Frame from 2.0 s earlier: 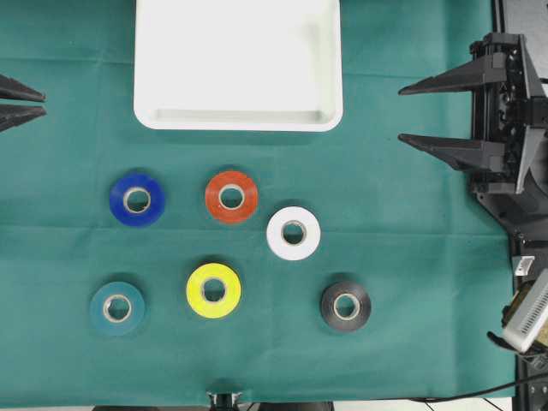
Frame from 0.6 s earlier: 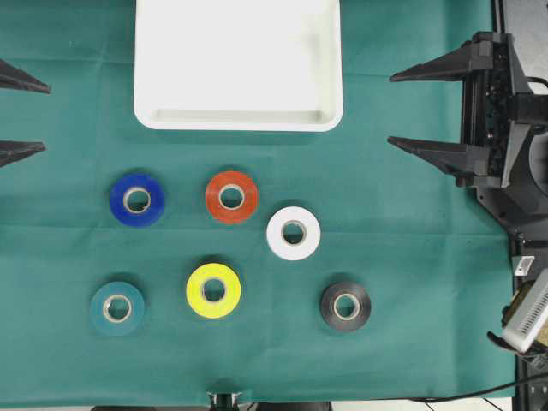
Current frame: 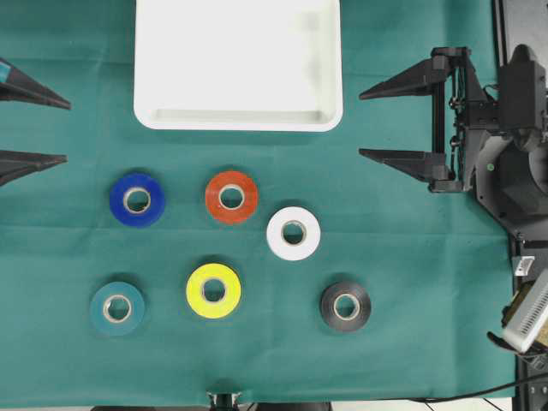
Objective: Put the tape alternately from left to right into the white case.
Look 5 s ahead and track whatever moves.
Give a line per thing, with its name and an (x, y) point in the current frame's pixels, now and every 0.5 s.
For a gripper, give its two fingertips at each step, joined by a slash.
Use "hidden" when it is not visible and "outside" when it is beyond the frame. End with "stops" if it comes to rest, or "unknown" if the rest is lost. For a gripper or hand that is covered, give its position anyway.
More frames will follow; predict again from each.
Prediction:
white tape roll: (293, 233) (293, 233) (293, 233) (293, 233) (293, 233) (293, 233) (293, 233) (293, 233) (289, 230) (286, 227) (283, 225)
robot's left gripper: (67, 97)/(60, 166) (92, 101)/(90, 166) (118, 111)/(117, 172) (132, 117)/(132, 175) stops
robot's right gripper: (364, 156)/(365, 94) (348, 161)/(349, 102) (322, 172)/(324, 117) (304, 183)/(305, 129) (307, 202)/(305, 148) (312, 226)/(306, 173) (296, 231)/(291, 181) (290, 234)/(287, 186) (285, 225)/(283, 195) (282, 213)/(281, 208) (282, 212)/(282, 206)

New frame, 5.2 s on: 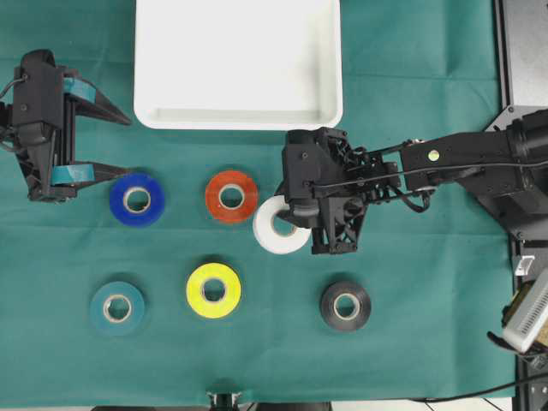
white tape roll: (283, 224) (266, 184) (250, 133) (240, 81) (238, 56) (238, 47) (239, 38) stops
robot's right gripper: (281, 210)/(281, 204) (264, 182)/(265, 176) (250, 112)/(252, 106) (241, 63)/(243, 58) (241, 25)/(244, 20) (245, 17)/(248, 12) (235, 37)/outside (238, 47)/(259, 2) (255, 113)/(266, 62) (274, 181)/(274, 127) (285, 213)/(280, 158)

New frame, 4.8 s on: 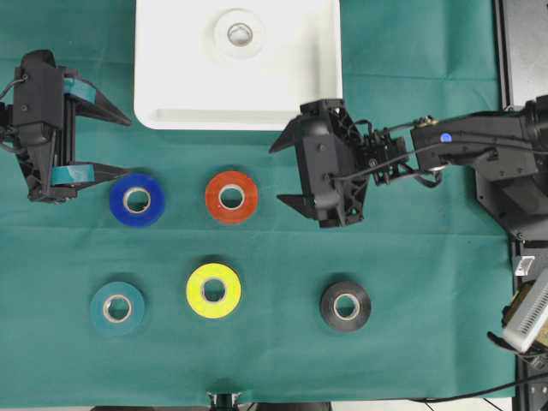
robot's left gripper: (130, 118)/(130, 176) (130, 118)/(130, 176) (131, 134)/(127, 193) (125, 171)/(114, 229) (138, 192)/(125, 246) (150, 207)/(137, 257) (141, 201)/(129, 250) (142, 201)/(131, 249) (140, 215)/(137, 230) (140, 215)/(136, 230) (133, 216)/(129, 232)
robot's right gripper: (279, 203)/(275, 149) (292, 216)/(286, 162) stops

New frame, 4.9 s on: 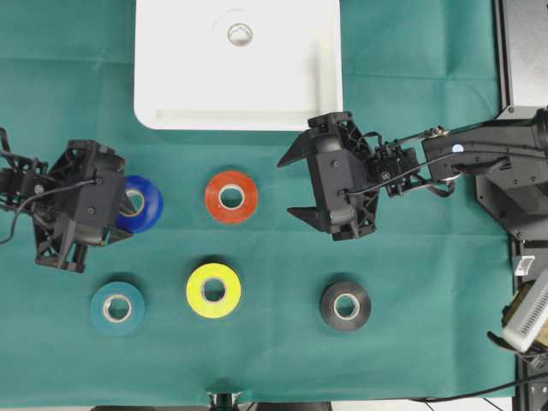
blue tape roll: (133, 204) (141, 161) (158, 94) (170, 53) (177, 33) (177, 30) (180, 32) (186, 38) stops
robot's left gripper: (135, 217)/(131, 233) (145, 176)/(143, 192) (163, 108)/(163, 124) (178, 64)/(179, 80) (185, 40)/(187, 55) (184, 37)/(187, 52) (184, 27)/(189, 60) (183, 16)/(190, 72) (185, 27)/(189, 86) (184, 80)/(179, 139) (180, 126)/(170, 186)

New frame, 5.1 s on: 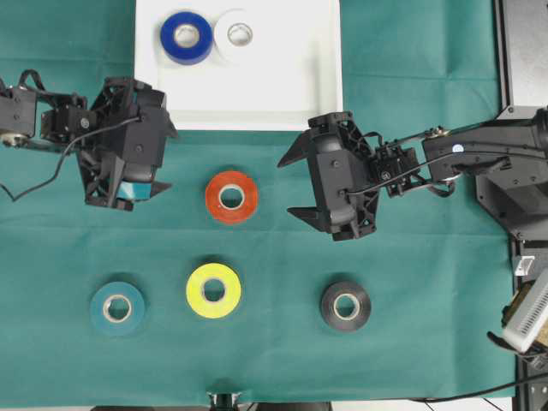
robot's left gripper: (180, 131)/(170, 191) (165, 148)/(155, 208) (164, 148)/(154, 207) (164, 148)/(154, 208) (167, 148)/(158, 208) (170, 150)/(160, 210) (169, 151)/(158, 211) (167, 151)/(157, 211) (164, 152)/(153, 211) stops
robot's right gripper: (291, 218)/(284, 163) (291, 218)/(284, 164) (295, 218)/(288, 164) (301, 243)/(290, 189) (328, 292)/(308, 241) (353, 313)/(327, 265) (351, 316)/(325, 269) (345, 317)/(319, 272) (335, 301)/(328, 289) (333, 298)/(330, 293) (329, 303)/(326, 298)

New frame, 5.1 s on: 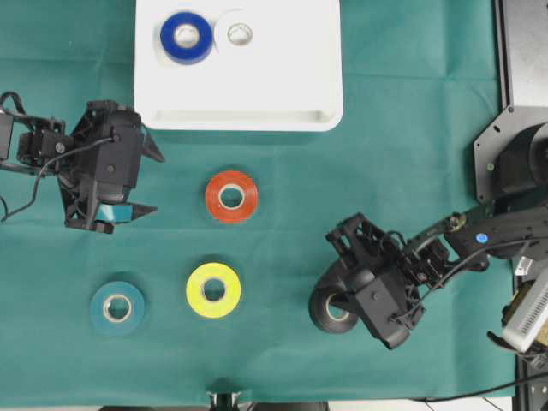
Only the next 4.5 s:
black tape roll: (337, 307) (300, 242) (272, 179) (258, 129) (236, 90) (236, 82) (229, 80) (212, 77) stops
robot's right gripper: (328, 300)/(325, 295) (298, 240)/(297, 234) (269, 165)/(269, 159) (255, 116)/(256, 110) (235, 77)/(236, 72) (236, 67)/(237, 61) (237, 73)/(241, 55) (239, 89)/(248, 39) (244, 98)/(253, 48) (268, 149)/(268, 96)

